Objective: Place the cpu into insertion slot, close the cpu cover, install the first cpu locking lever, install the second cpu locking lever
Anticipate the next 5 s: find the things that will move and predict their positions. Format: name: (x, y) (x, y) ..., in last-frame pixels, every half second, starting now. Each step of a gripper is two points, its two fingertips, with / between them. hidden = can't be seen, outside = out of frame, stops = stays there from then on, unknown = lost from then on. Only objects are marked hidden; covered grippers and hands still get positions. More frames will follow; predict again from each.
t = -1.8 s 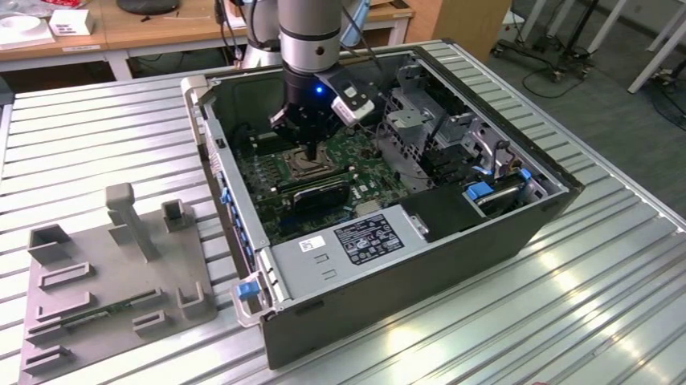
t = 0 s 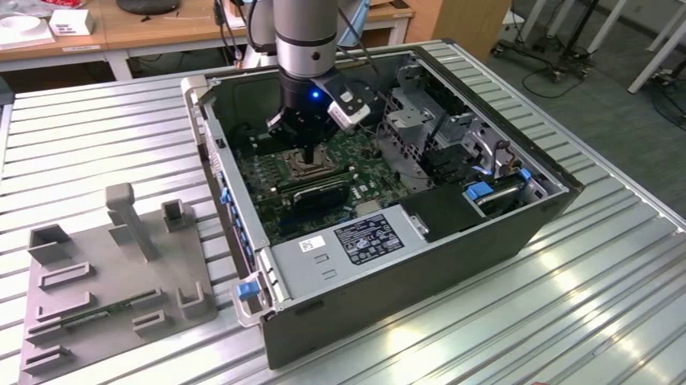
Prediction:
gripper: (310, 163)/(310, 163) (309, 164)/(308, 164) (307, 166)/(307, 166) (306, 167)/(305, 167) (304, 169)/(303, 169) (302, 171)/(302, 171) (302, 173)/(301, 173) (300, 175)/(300, 175) stops

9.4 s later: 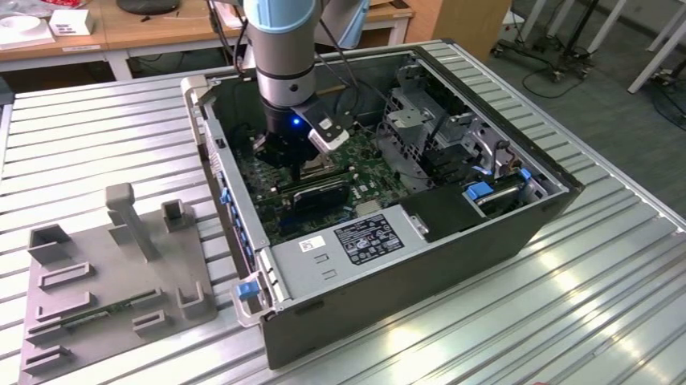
gripper: (298, 179)/(297, 179) (298, 175)/(297, 175) (298, 171)/(297, 171) (297, 166)/(297, 166) (297, 162)/(297, 162) (297, 161)/(297, 161) (297, 156)/(297, 156) (299, 154)/(298, 154) (302, 154)/(301, 154) (304, 158)/(303, 158) (307, 161)/(306, 161)

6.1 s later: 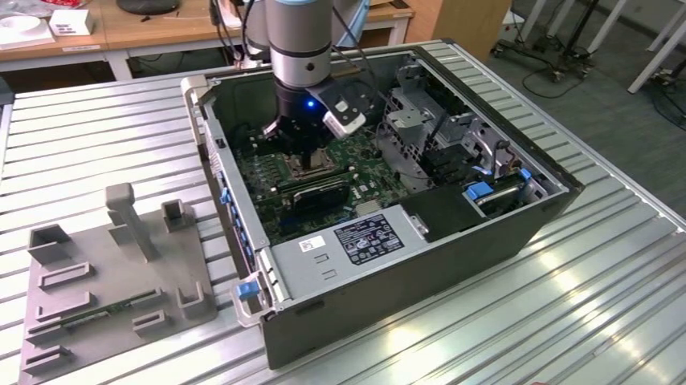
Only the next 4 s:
gripper: (307, 168)/(307, 169) (305, 172)/(305, 172) (302, 176)/(302, 176) (299, 179)/(299, 179) stops

